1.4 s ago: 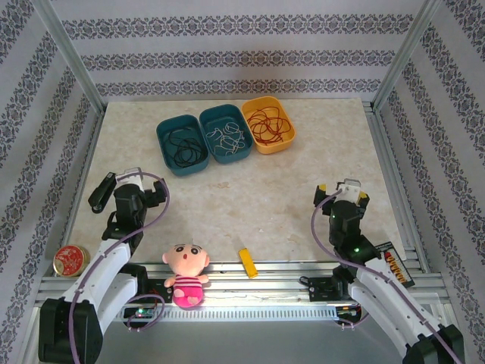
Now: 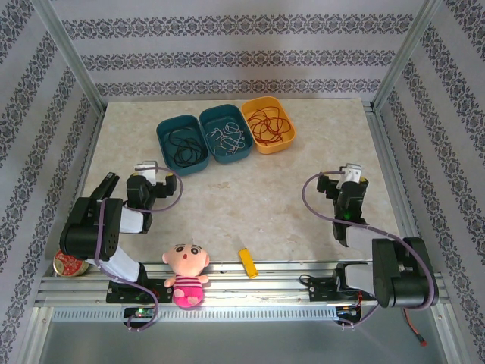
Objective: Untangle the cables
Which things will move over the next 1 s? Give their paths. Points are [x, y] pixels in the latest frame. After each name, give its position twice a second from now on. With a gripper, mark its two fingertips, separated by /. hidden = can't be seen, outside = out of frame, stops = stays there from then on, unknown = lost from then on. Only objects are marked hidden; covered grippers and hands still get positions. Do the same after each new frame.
robot's right gripper: [327, 172]/[355, 177] [314, 167]/[339, 168] [313, 163]/[338, 163]

